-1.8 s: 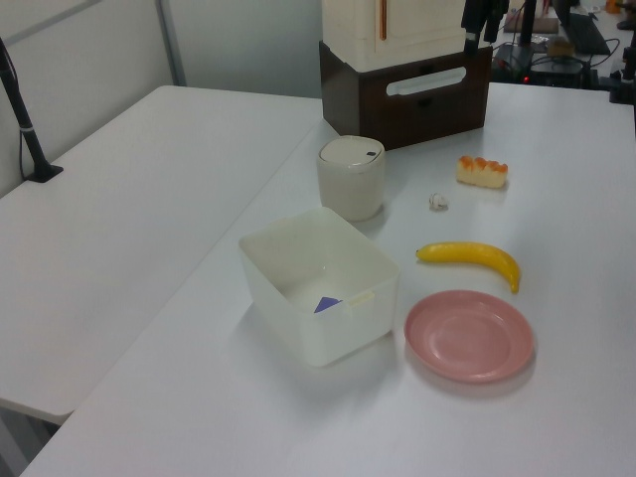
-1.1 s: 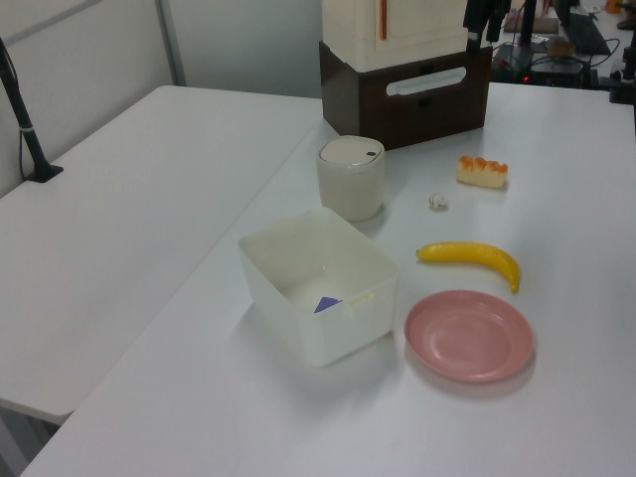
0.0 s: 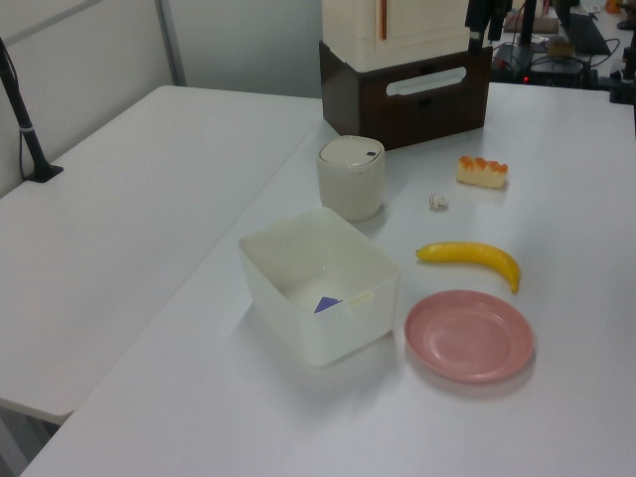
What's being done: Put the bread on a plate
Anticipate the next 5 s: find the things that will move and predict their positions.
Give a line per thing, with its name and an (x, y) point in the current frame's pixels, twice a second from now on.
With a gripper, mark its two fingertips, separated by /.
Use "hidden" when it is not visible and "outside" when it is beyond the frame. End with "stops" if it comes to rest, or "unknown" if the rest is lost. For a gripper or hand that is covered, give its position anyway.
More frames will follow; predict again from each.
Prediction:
bread loaf with orange top: (482, 172) (482, 172) (482, 172) (482, 172) (482, 172) (482, 172) (480, 172) (479, 172) (479, 173) (479, 172) (470, 164)
gripper: (493, 40)/(474, 53) (496, 39)/(478, 54) (499, 36)/(480, 53) (506, 54)/(488, 77) (500, 83)/(484, 109) (507, 113)/(496, 141) (492, 138)/(484, 166) (487, 132)/(478, 160) (484, 142)/(477, 170) (484, 159)/(478, 184) (479, 163)/(478, 170)

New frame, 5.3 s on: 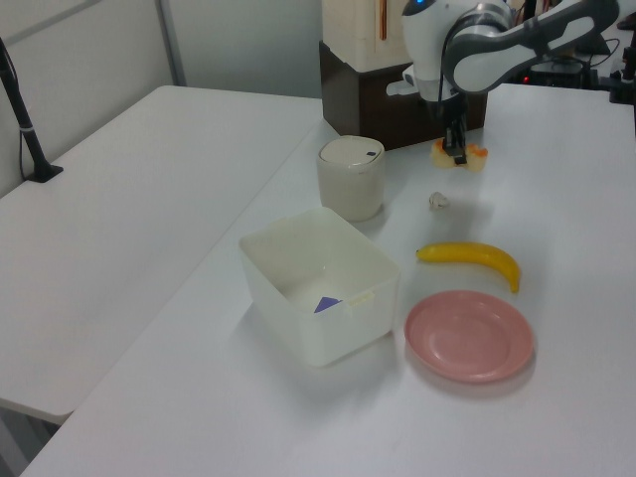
bread loaf with orange top: (459, 155) (443, 210) (469, 272) (485, 300) (491, 312) (492, 319) stops
gripper: (463, 156)/(462, 162) (443, 207)/(443, 212) (472, 272)/(473, 278) (490, 300)/(491, 306) (489, 288)/(493, 321) (469, 245)/(467, 291) (468, 84)/(444, 105) (492, 40)/(464, 54) (491, 36)/(470, 51) stops

